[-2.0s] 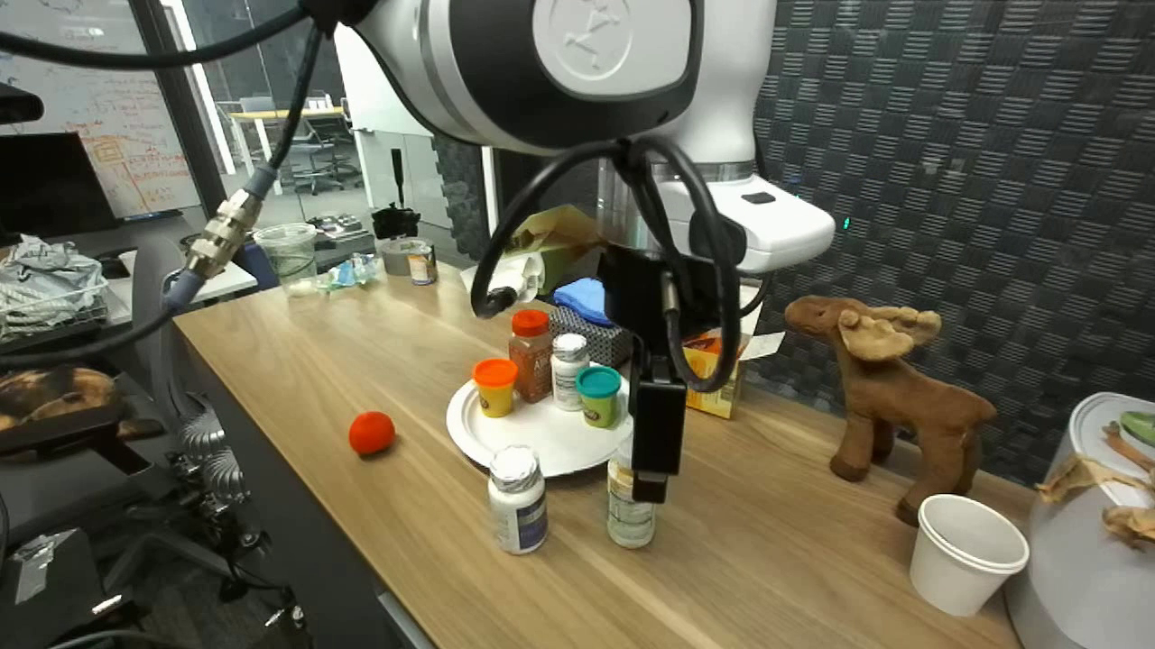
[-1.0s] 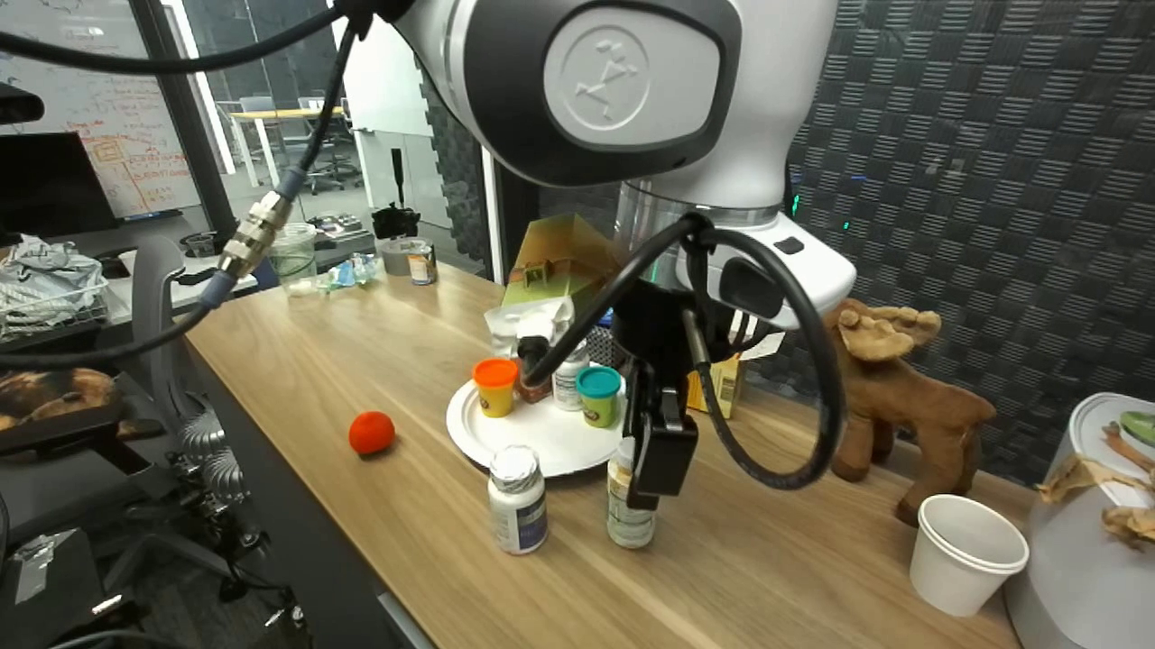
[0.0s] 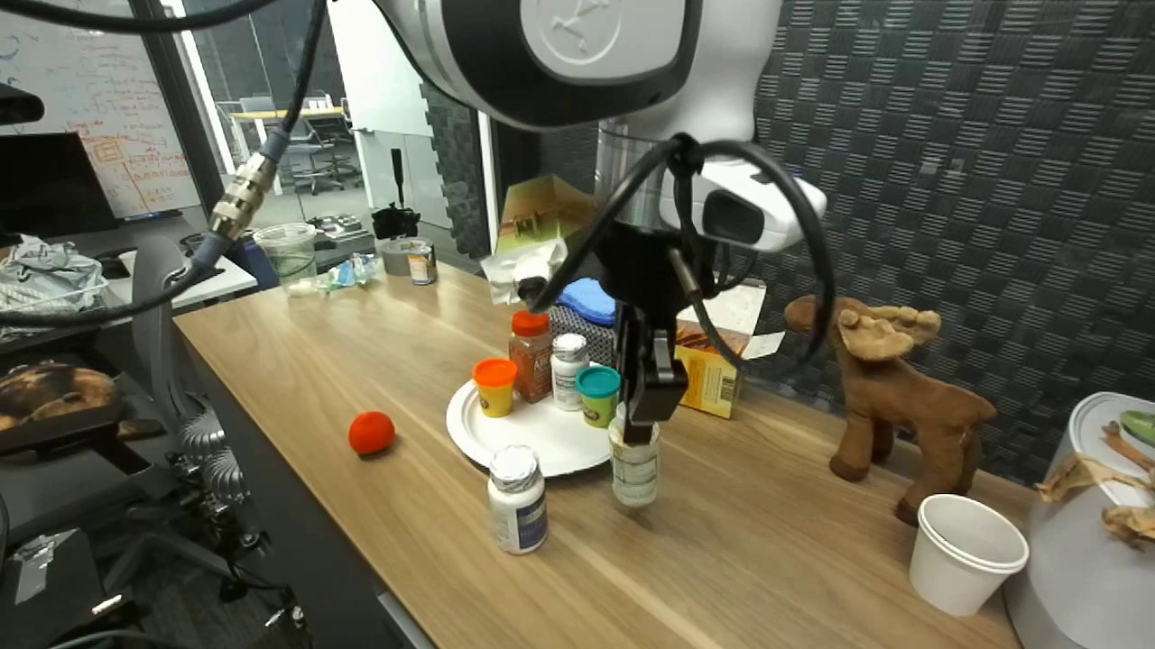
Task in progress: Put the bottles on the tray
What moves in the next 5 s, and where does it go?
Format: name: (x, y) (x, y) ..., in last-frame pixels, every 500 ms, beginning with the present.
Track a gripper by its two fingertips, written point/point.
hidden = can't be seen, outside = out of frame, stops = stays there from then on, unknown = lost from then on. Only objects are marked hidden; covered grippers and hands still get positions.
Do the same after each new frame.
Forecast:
slim pale-label pill bottle: (633, 451) (602, 402) (558, 402) (568, 408) (573, 411) (572, 411) (572, 411) (572, 411) hidden (572, 411) (572, 411)
gripper: (637, 443)/(631, 419) (602, 387)/(594, 369) (559, 387)/(552, 371) (570, 401)/(561, 386) (587, 400)/(572, 374) (612, 383)/(581, 337) (624, 415)/(594, 353) (582, 484)/(557, 403) (550, 522)/(528, 438) (538, 513)/(515, 434) (526, 504)/(511, 452)

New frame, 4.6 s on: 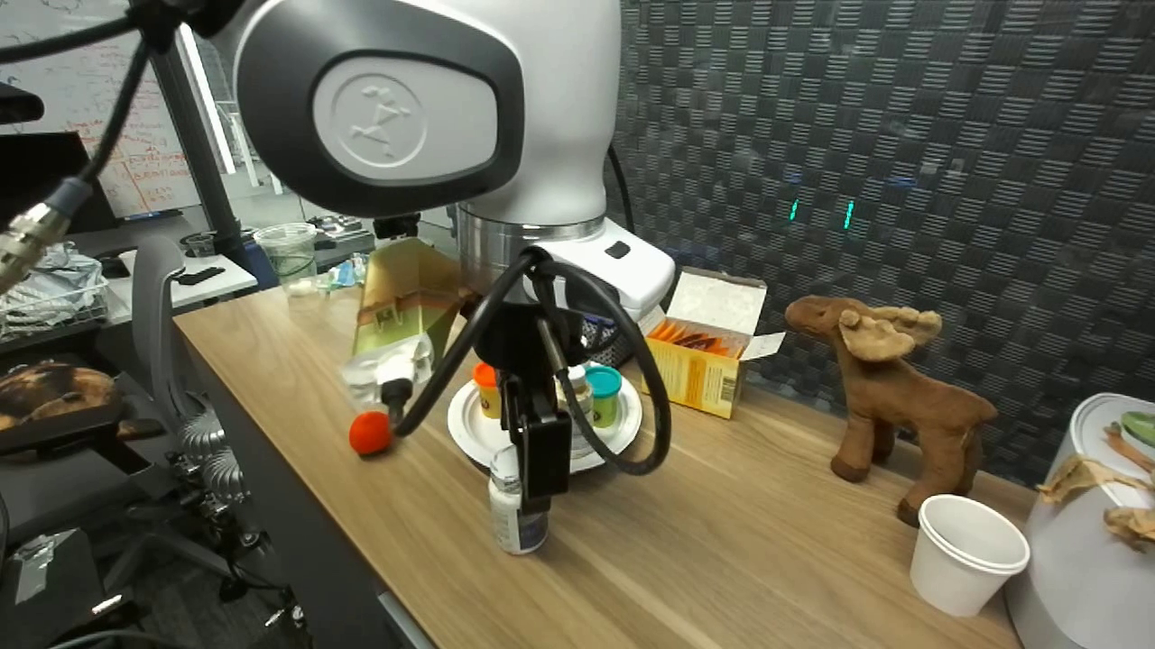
white purple-label pill bottle: (518, 501) (520, 499) (521, 477) (512, 427) (513, 401) (538, 406) (540, 404) (532, 394) (537, 391) (541, 396) (543, 406)
gripper: (535, 510)/(513, 433) (525, 501)/(513, 458) (531, 482)/(521, 446) (511, 413)/(500, 387) (515, 389)/(502, 367) (547, 400)/(534, 378) (551, 397)/(537, 374) (542, 384)/(528, 362) (547, 380)/(533, 358) (552, 379)/(530, 347) (541, 364)/(512, 323)

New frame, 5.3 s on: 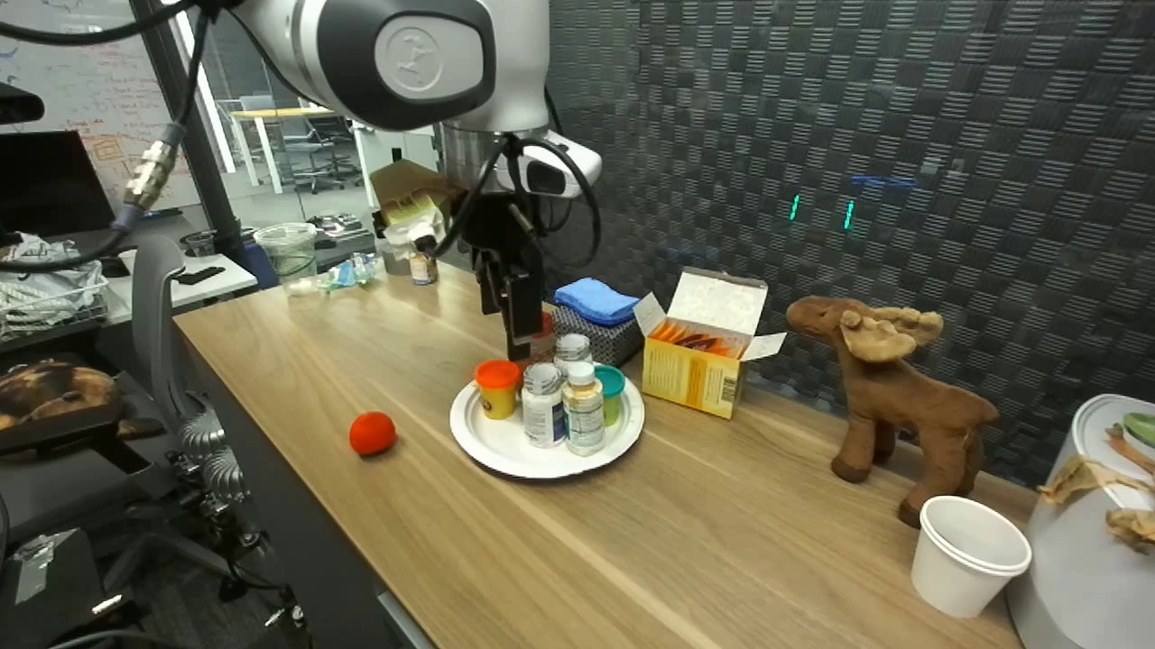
red toy strawberry: (372, 433) (372, 433) (372, 433) (372, 433) (370, 443) (358, 459) (358, 465) stops
gripper: (520, 358)/(493, 316) (477, 382)/(461, 331) (394, 432)/(389, 378) (357, 452)/(352, 401) (392, 467)/(385, 422) (397, 465)/(395, 450) (411, 458)/(409, 440) (440, 423)/(432, 380) (357, 431)/(351, 392) (357, 452)/(353, 411) (382, 500)/(380, 447)

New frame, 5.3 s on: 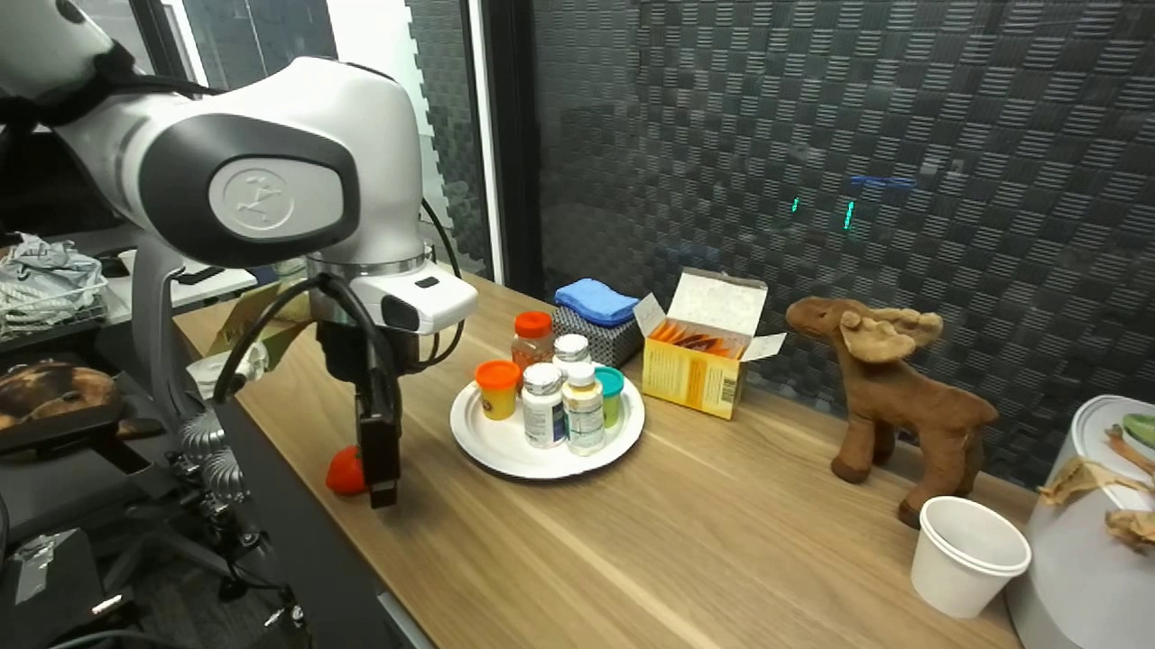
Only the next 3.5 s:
red toy strawberry: (352, 471) (352, 469) (352, 469) (355, 466) (404, 433) (469, 410) (502, 422) (509, 434)
gripper: (385, 502)/(380, 446) (378, 497)/(374, 436) (361, 504)/(359, 442) (352, 499)/(351, 465) (387, 473)/(386, 441) (480, 432)/(479, 400) (518, 441)/(517, 406) (516, 439)/(512, 380)

